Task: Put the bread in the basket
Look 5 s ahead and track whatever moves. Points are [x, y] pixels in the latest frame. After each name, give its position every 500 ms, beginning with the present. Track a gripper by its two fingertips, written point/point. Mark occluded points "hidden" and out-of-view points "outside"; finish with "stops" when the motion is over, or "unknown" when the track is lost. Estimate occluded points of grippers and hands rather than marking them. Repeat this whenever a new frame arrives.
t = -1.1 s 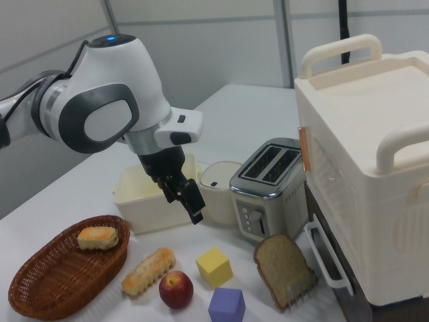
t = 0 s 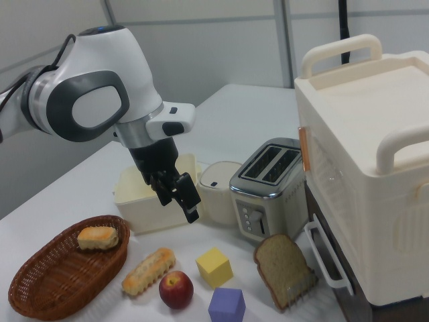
gripper: [194, 220]/[169, 204] [189, 225]/[164, 209] [187, 228]/[162, 213] [178, 231]/[157, 212] [147, 252]/[139, 228] [136, 267]/[131, 239] [135, 276]/[138, 245] [136, 276]/[135, 248] [151, 272]/[147, 247] [155, 276]/[150, 252] [157, 279]/[151, 257]

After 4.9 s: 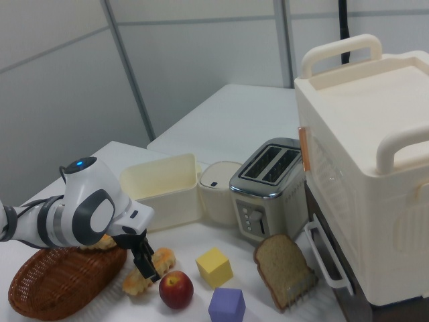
long ridged bread: [149, 272] [150, 275] [151, 274] [154, 268] [133, 250] [101, 242] [63, 242] [51, 259] [49, 271] stops
gripper: [157, 278]/[151, 255] [159, 281]/[152, 261] [159, 276]/[158, 271] [161, 270]/[159, 267] [153, 240]/[152, 237] [96, 241]/[95, 239] [68, 236]/[66, 235] [60, 231]/[54, 225] [63, 231]/[55, 221] [121, 224]/[109, 217] [164, 233]/[146, 221]

